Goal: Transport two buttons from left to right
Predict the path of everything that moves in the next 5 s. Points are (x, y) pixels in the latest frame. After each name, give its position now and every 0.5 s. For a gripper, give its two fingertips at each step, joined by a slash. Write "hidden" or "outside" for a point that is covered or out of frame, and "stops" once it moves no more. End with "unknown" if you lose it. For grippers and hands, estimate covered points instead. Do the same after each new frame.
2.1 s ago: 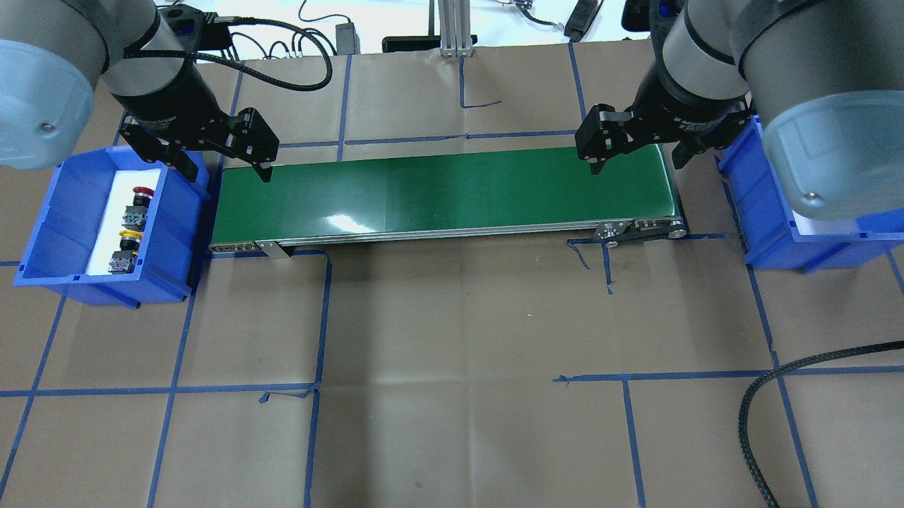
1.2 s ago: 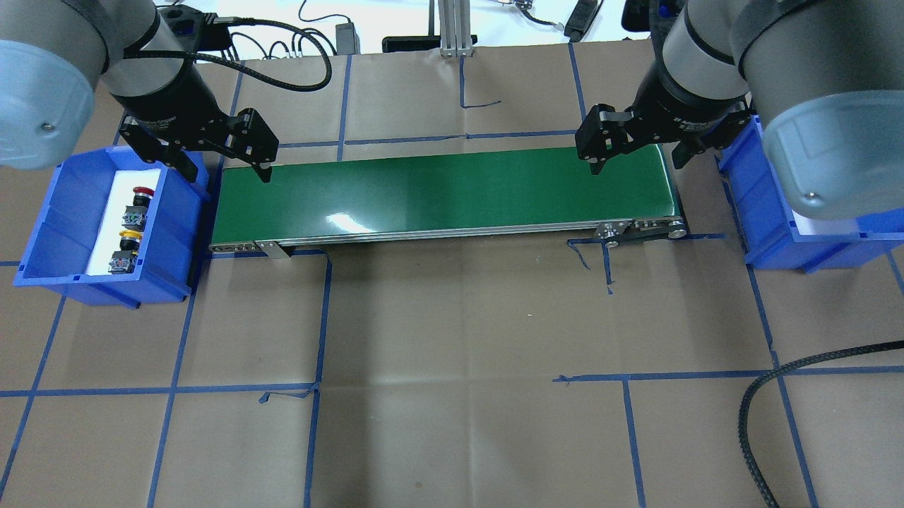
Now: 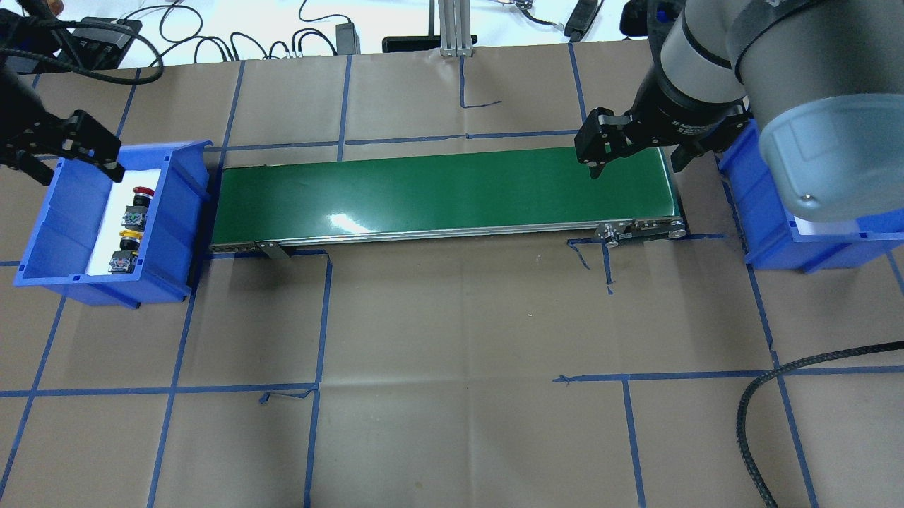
yellow push button: (126, 253) (126, 253) (126, 253) (126, 253) (126, 253) (126, 253) (126, 253) (112, 240) (87, 217) (81, 187) (136, 165)
robot's left gripper: (53, 180)/(119, 177) outside/(53, 201) (11, 208)/(67, 203) (53, 214)/(106, 212) (86, 232)/(135, 230) (103, 252)/(150, 250) (113, 263)/(157, 261) (124, 262)/(147, 260) (93, 235)/(115, 234) (58, 198)/(82, 196) (131, 172)/(153, 173)

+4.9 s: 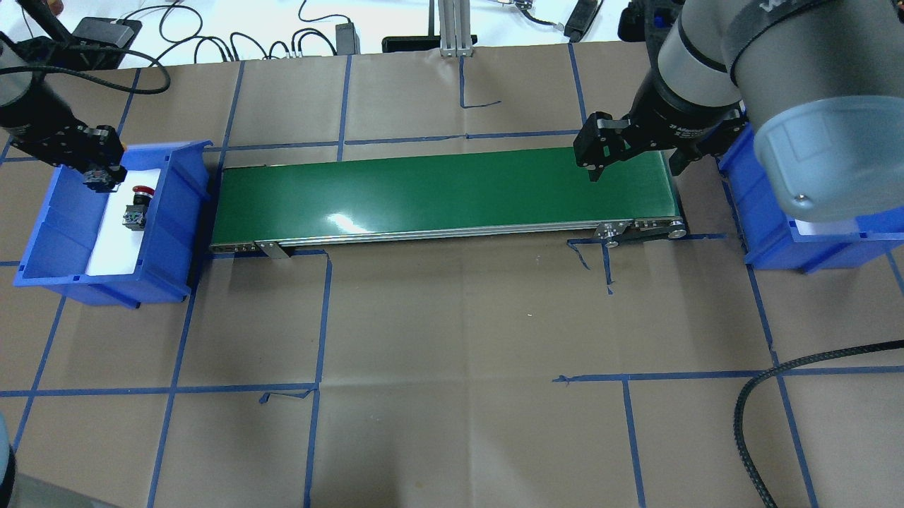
yellow push button: (105, 167) (206, 165) (250, 188) (256, 195) (270, 199) (283, 199) (294, 198) (306, 197) (319, 196) (332, 196) (343, 195)
robot's left gripper: (101, 178)/(124, 178) (204, 175)/(226, 176) (246, 197)/(267, 198) (253, 207)/(274, 208) (230, 189)/(277, 191) (190, 143)/(245, 145) (139, 135)/(194, 134) (62, 157)/(116, 154) (57, 177)/(108, 172) (88, 194)/(135, 191) (113, 208)/(158, 205)

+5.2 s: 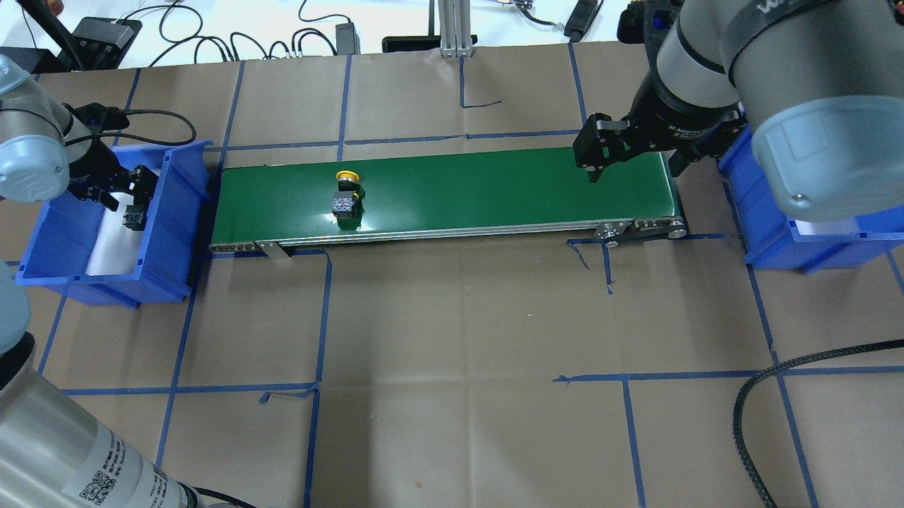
yellow push button: (346, 195) (357, 193) (368, 193) (380, 192) (391, 192) (402, 191) (412, 189) (423, 189) (435, 189) (445, 188) (457, 188)
red push button: (137, 207) (136, 206) (126, 195) (117, 184) (83, 158) (73, 143) (101, 140) (178, 133) (209, 152) (228, 174) (241, 186)
robot's left gripper: (119, 208)/(163, 205) (127, 209)/(170, 207) (132, 208)/(164, 207) (128, 197)/(148, 197) (79, 161)/(101, 160) (60, 144)/(84, 141) (91, 142)/(115, 138) (167, 137)/(192, 132) (204, 156)/(228, 152) (221, 176)/(243, 174) (235, 191)/(256, 189)

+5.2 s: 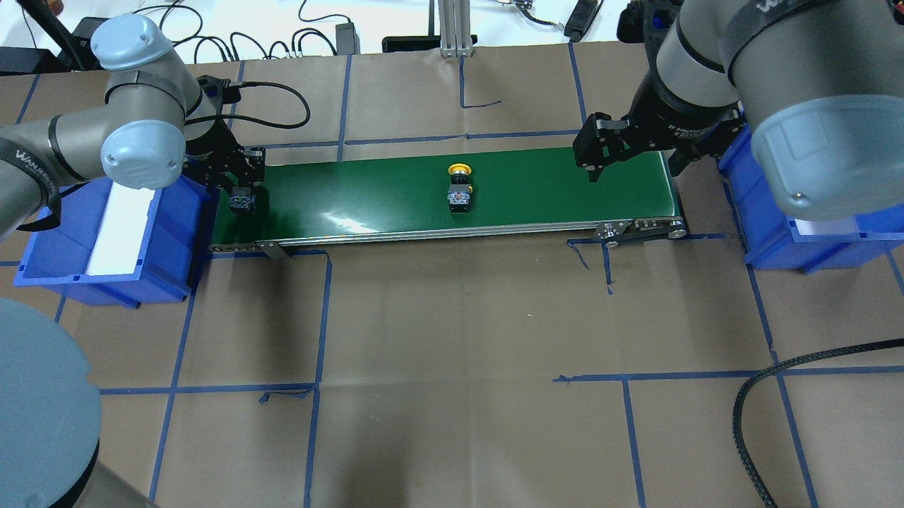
yellow push button: (460, 188) (470, 186) (480, 186) (489, 185) (499, 184) (509, 184) (520, 183) (531, 183) (542, 182) (554, 182) (566, 181)
red push button: (244, 189) (251, 192) (262, 193) (272, 193) (282, 193) (292, 192) (302, 192) (312, 191) (323, 190) (334, 189) (345, 189)
robot's left gripper: (237, 193)/(258, 191) (231, 192)/(264, 188) (203, 168)/(255, 163) (178, 167)/(238, 161) (195, 186)/(261, 180) (203, 201)/(270, 194) stops
robot's right gripper: (594, 173)/(668, 169) (594, 174)/(668, 170) (594, 178)/(668, 174) (596, 176)/(670, 172) (597, 177)/(670, 173) (584, 183)/(653, 180) (567, 163)/(629, 160) (554, 160)/(609, 159) (548, 163)/(600, 163) (546, 167)/(598, 167) (544, 178)/(594, 178)

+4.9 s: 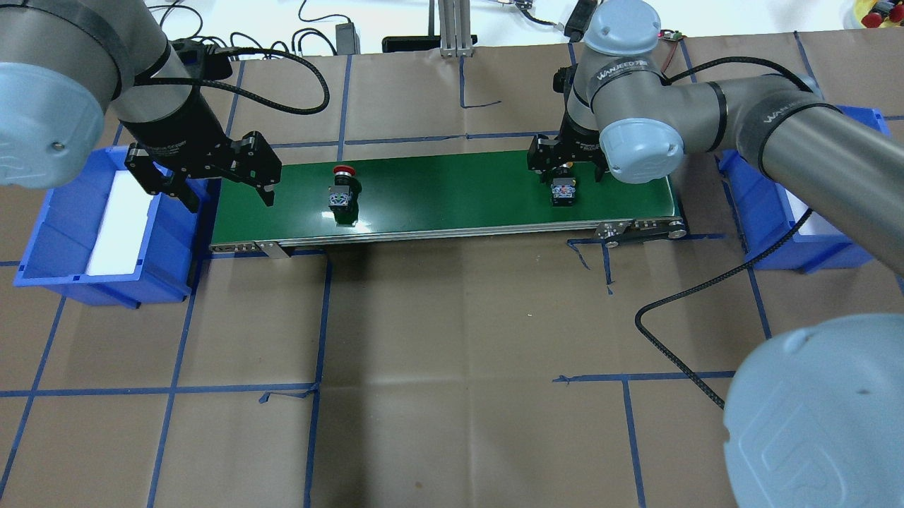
yellow push button: (562, 181) (575, 180) (584, 174) (694, 133) (829, 126) (839, 160) (831, 198) (824, 212) (816, 216) stops
red push button: (342, 189) (354, 189) (364, 188) (375, 187) (386, 186) (397, 186) (409, 185) (420, 184) (431, 183) (442, 182) (455, 182)
robot's right gripper: (544, 176)/(595, 176) (550, 183)/(591, 183) (571, 182)/(595, 182) (669, 138)/(698, 139) (813, 129)/(843, 127) (840, 170)/(868, 166) (816, 207)/(841, 203) (807, 222)/(831, 219) (803, 223)/(831, 220) (808, 199)/(862, 192) (813, 134)/(879, 128)

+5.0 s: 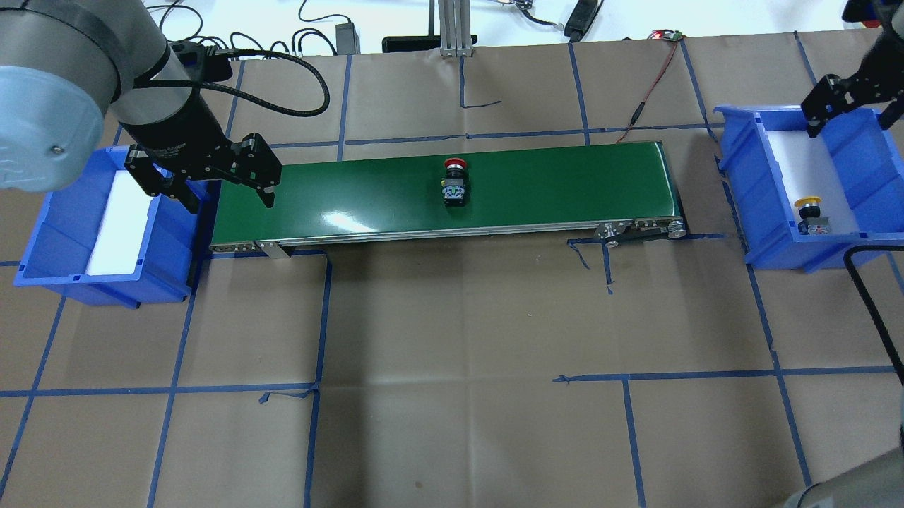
red push button: (455, 182) (466, 181) (479, 180) (490, 179) (502, 179) (515, 177) (527, 176) (538, 176) (550, 175) (564, 174) (576, 171)
robot's left gripper: (201, 208)/(269, 201) (201, 202)/(269, 195) (201, 191)/(270, 183) stops
robot's right gripper: (813, 134)/(878, 127) (713, 85)/(780, 88) (604, 104)/(667, 120) (561, 135)/(623, 151) (557, 148)/(617, 162) (550, 149)/(607, 163) (544, 152)/(597, 166) (541, 156)/(592, 170) (539, 162)/(589, 175) (542, 170)/(587, 181) (563, 175)/(586, 180)

